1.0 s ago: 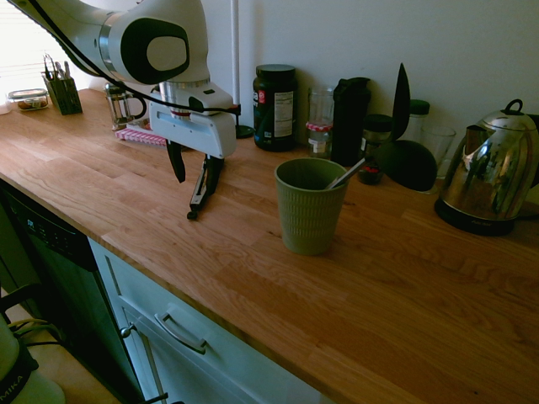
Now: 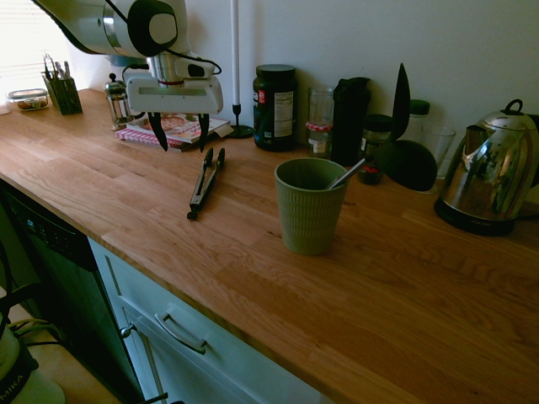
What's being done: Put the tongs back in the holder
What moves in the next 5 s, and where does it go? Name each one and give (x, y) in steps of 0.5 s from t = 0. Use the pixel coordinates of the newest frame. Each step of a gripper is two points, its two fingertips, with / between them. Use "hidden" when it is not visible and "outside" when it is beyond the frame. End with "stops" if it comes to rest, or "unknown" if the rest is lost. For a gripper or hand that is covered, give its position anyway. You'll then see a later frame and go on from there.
black and steel tongs: (207, 182) (207, 182) (207, 182) (207, 182) (210, 159) (213, 134) (207, 89) (208, 44) (266, 2) (314, 68) (315, 120)
robot gripper: (166, 151)/(201, 151) (174, 159)/(204, 160) (183, 167)/(207, 168) (191, 172)/(206, 172) (198, 147)/(208, 147) (206, 119)/(211, 120) (196, 74)/(201, 75) (192, 12)/(197, 14) outside (300, 12)/(307, 15) (302, 98)/(308, 100)

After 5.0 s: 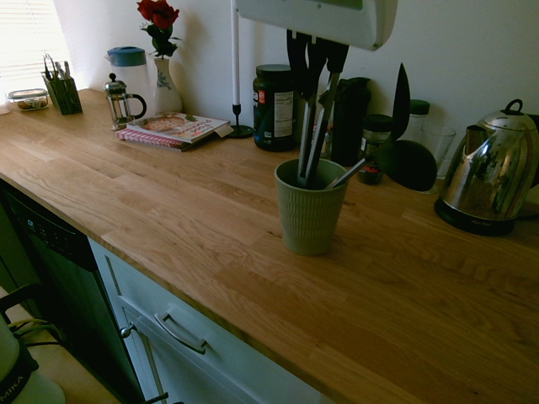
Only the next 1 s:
black and steel tongs: (315, 120) (327, 129) (339, 138)
robot gripper: (302, 98)/(308, 100) (298, 108)/(312, 112) (295, 117)/(315, 123)

